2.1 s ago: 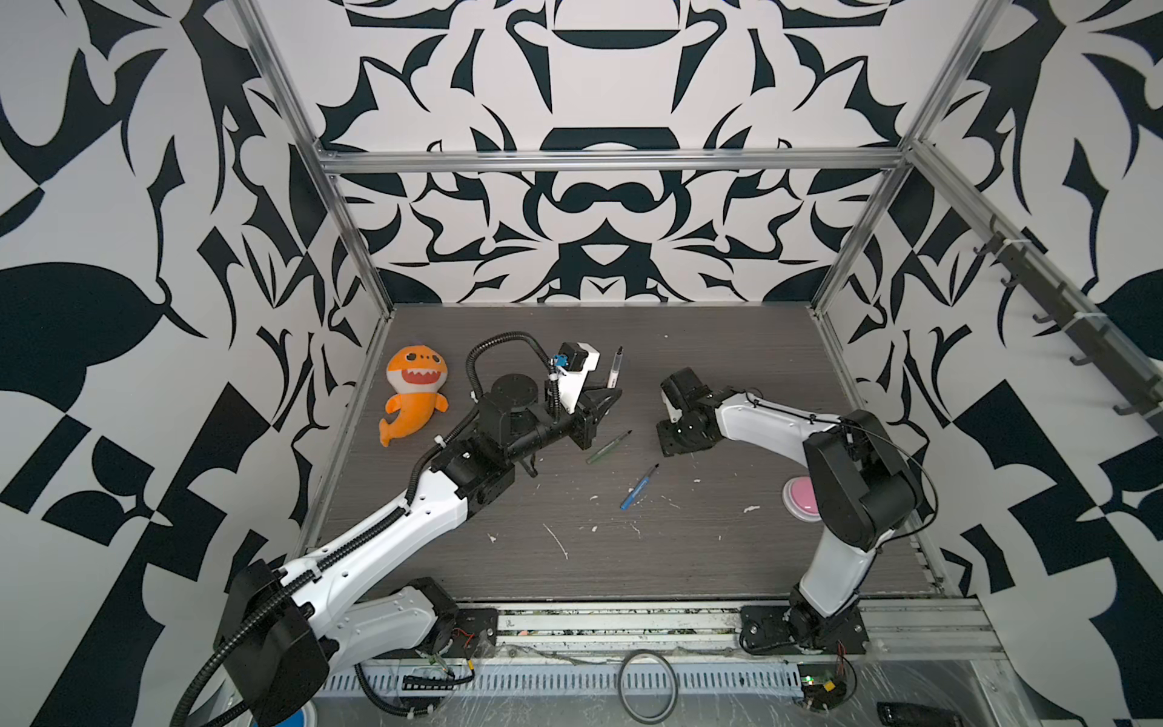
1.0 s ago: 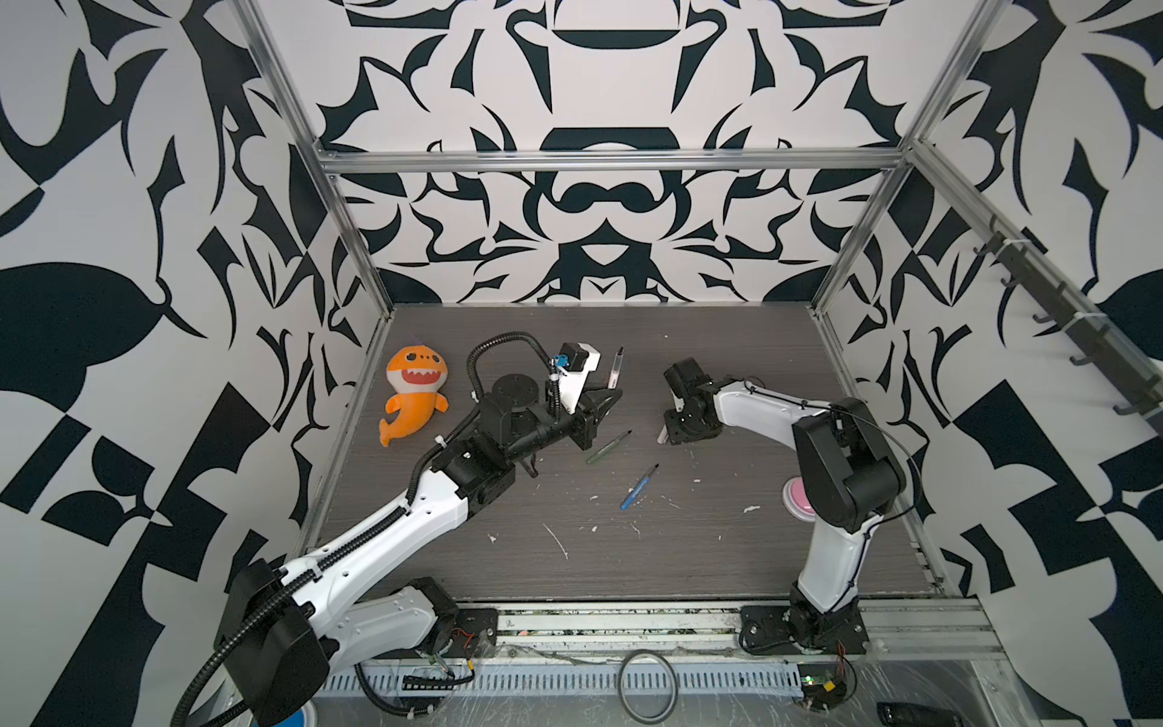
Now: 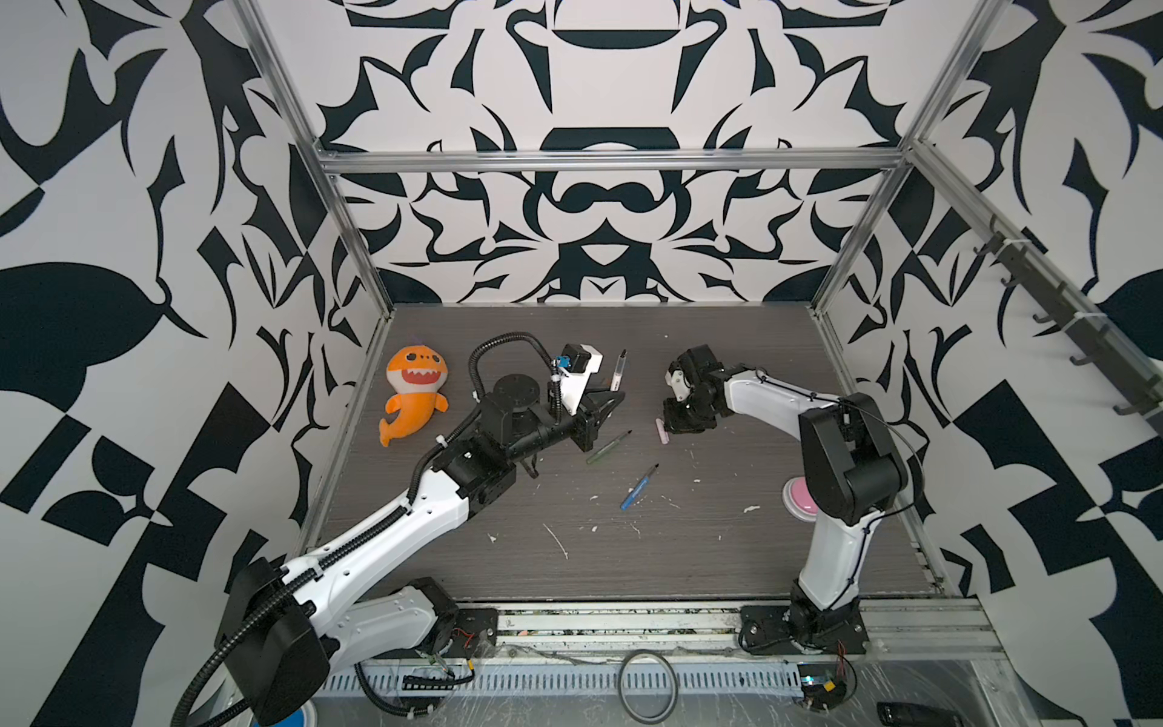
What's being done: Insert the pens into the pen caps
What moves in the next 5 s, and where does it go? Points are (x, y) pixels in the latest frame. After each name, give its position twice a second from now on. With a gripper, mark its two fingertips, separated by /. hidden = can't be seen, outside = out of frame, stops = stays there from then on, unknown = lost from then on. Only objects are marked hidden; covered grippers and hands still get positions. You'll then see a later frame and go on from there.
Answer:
pink pen cap: (661, 431) (658, 431) (660, 431) (660, 431) (660, 431) (659, 413) (655, 379) (650, 350) (646, 335) (640, 328) (635, 334)
robot's right gripper: (665, 428)/(674, 427) (660, 430)/(668, 430) (659, 429)/(666, 429) (656, 428)/(663, 429) (654, 429)/(659, 429) (658, 419)/(662, 419) (649, 378)/(652, 377) (651, 348)/(654, 346) (641, 333)/(644, 331) stops

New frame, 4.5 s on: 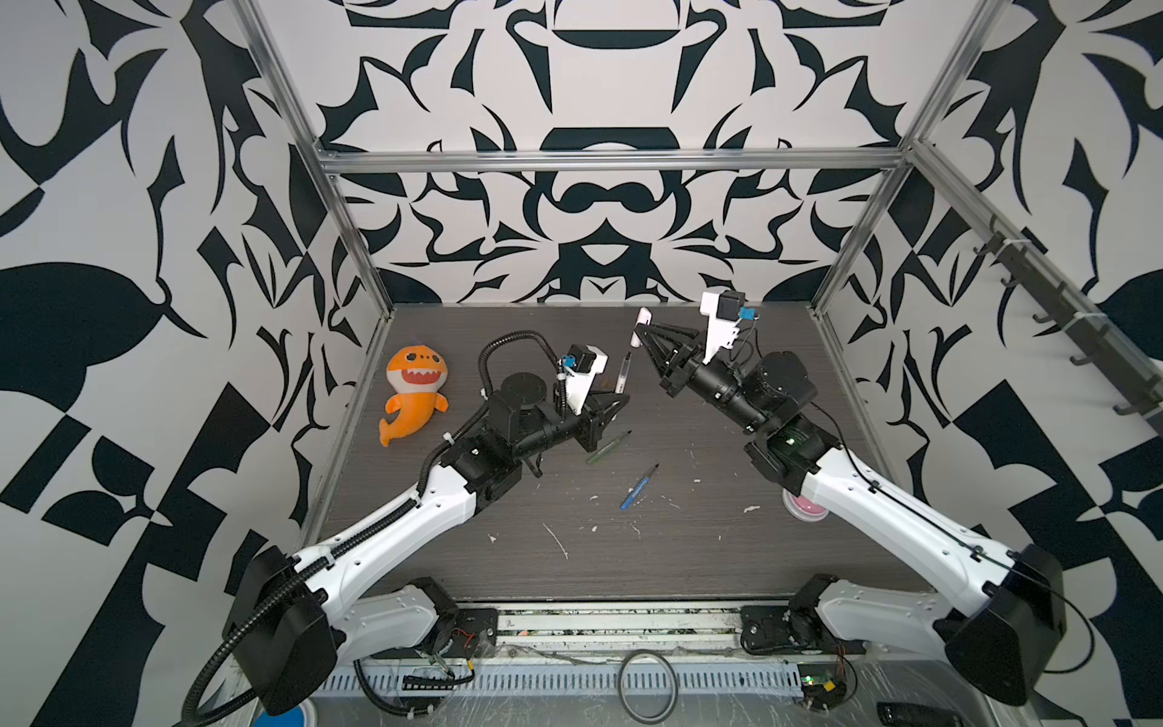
pink pen cap: (640, 327) (635, 334) (631, 342) (631, 351) (631, 361) (632, 367) (631, 361) (633, 360) (634, 360) (634, 362) (631, 371)
robot's right gripper: (638, 326)/(641, 324) (634, 329)/(637, 328) (630, 341)/(632, 339) (631, 346)/(633, 345) (627, 359)/(630, 358) (626, 379)/(631, 375) (640, 391)/(651, 383) (669, 389)/(682, 382) (657, 347)/(670, 340) (630, 344)/(640, 339) (625, 352)/(628, 350)

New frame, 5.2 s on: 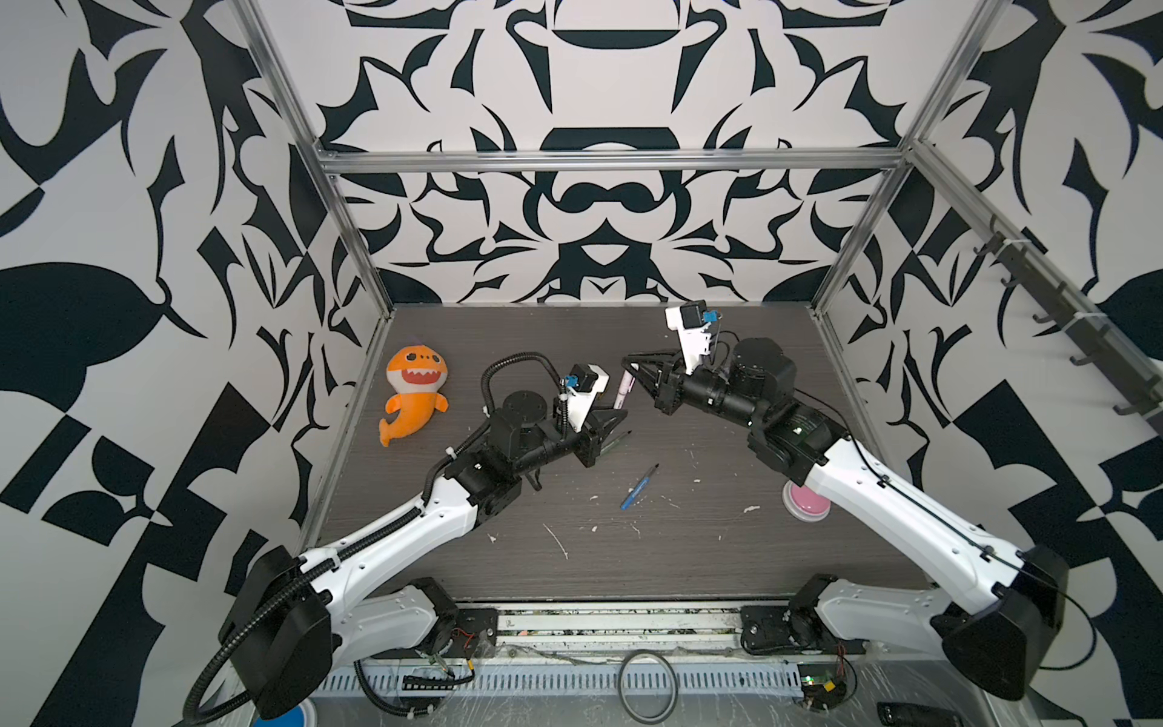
pink pen: (623, 391) (616, 394) (612, 393) (608, 393) (590, 399) (574, 373) hidden (567, 396) stops
pink pen cap: (627, 380) (620, 386) (616, 385) (613, 379) (596, 382) (577, 358) hidden hidden (571, 376) stops
robot's left gripper: (620, 406)/(625, 410) (611, 410)/(616, 415) (608, 404)/(612, 408) (607, 403)/(612, 408) (589, 417)/(594, 421) (577, 405)/(582, 407) (559, 385)/(564, 386) (564, 389)/(569, 389) stops
robot's right gripper: (623, 362)/(626, 360) (614, 371)/(617, 369) (611, 367)/(614, 365) (611, 364)/(614, 362) (609, 371)/(619, 364) (653, 391)/(667, 388) (680, 425)/(693, 425) stops

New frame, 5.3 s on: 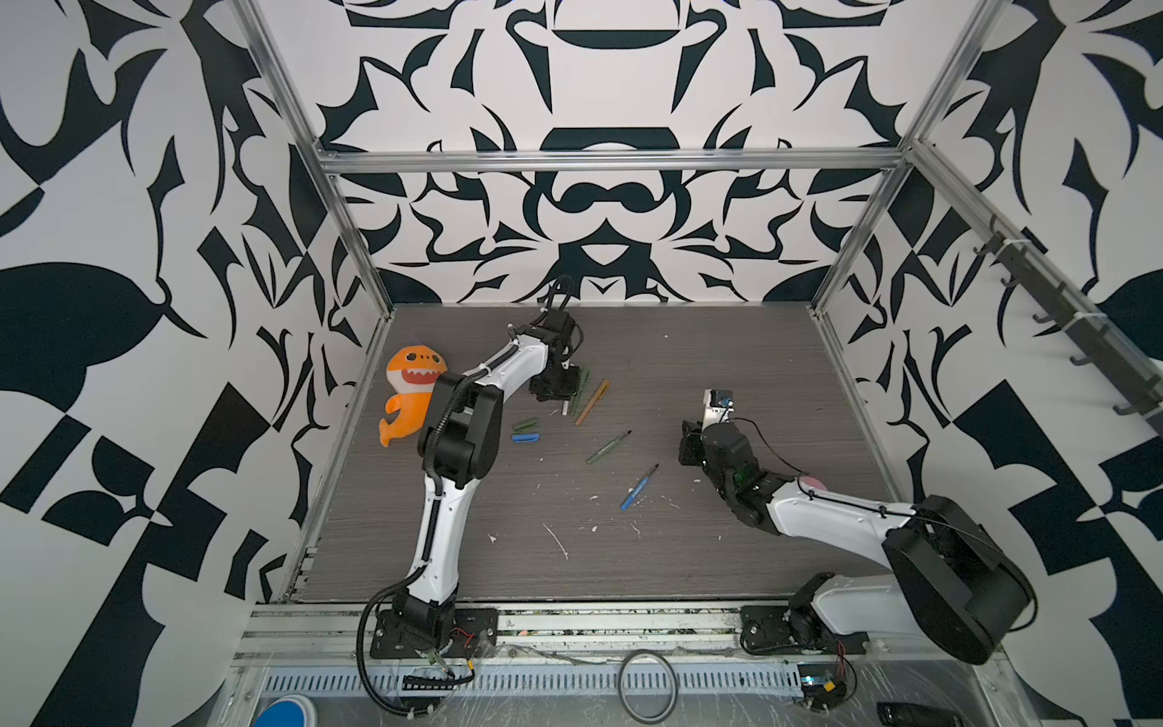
robot's left gripper: (559, 396)/(569, 396) (525, 401)/(544, 400) (516, 413)/(535, 416) (519, 418)/(537, 423) (515, 418)/(530, 423) (504, 417)/(516, 419) (506, 424)/(517, 425) (506, 425)/(515, 426) (508, 424)/(516, 425) (558, 411)/(566, 413) (620, 434)/(627, 438)

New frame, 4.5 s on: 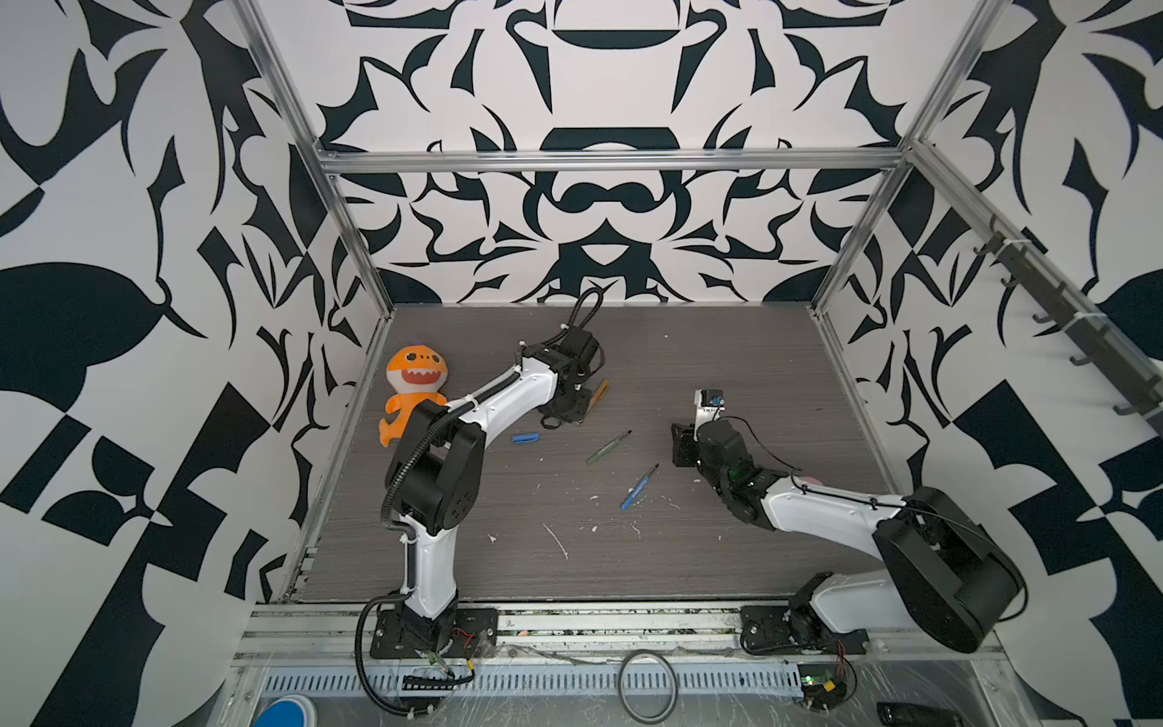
robot's left gripper: (563, 410)/(571, 413) (622, 438)/(629, 441) (636, 444)/(647, 449) (608, 426)/(624, 434) (587, 440)/(600, 450) (591, 450)/(600, 456) (593, 454)/(600, 458) (591, 472)/(594, 475) (603, 461)/(606, 463) (608, 457)/(611, 460) (608, 458)/(616, 465)
robot's right gripper: (673, 426)/(689, 427) (688, 419)/(704, 421) (691, 418)/(708, 421) (692, 418)/(708, 420) (689, 419)/(705, 421) (687, 422)/(703, 424) (686, 424)/(702, 426) (678, 421)/(694, 423) (640, 411)/(656, 409) (616, 426)/(629, 422) (611, 426)/(614, 425)

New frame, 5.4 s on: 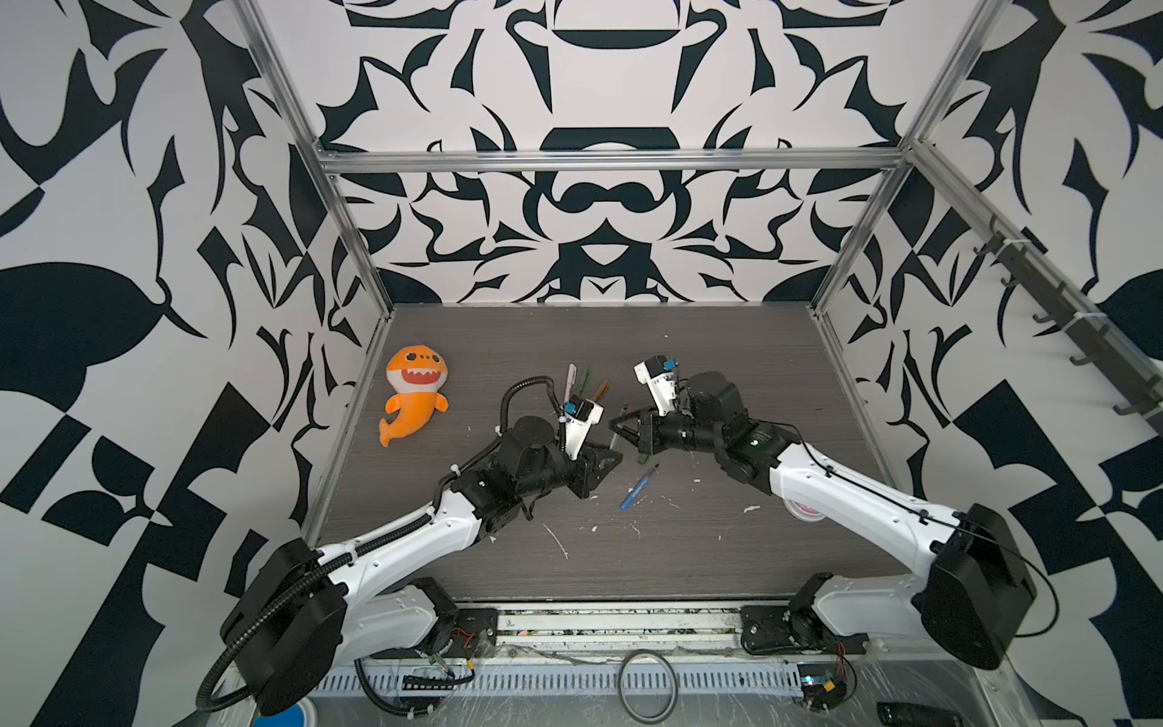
robot's right gripper: (610, 425)/(613, 424) (606, 424)/(613, 423) (669, 412)/(669, 412) (657, 449)/(666, 451) (650, 449)/(659, 451) (646, 448)/(654, 450) (643, 437)/(648, 438) (638, 438)/(646, 439) stops

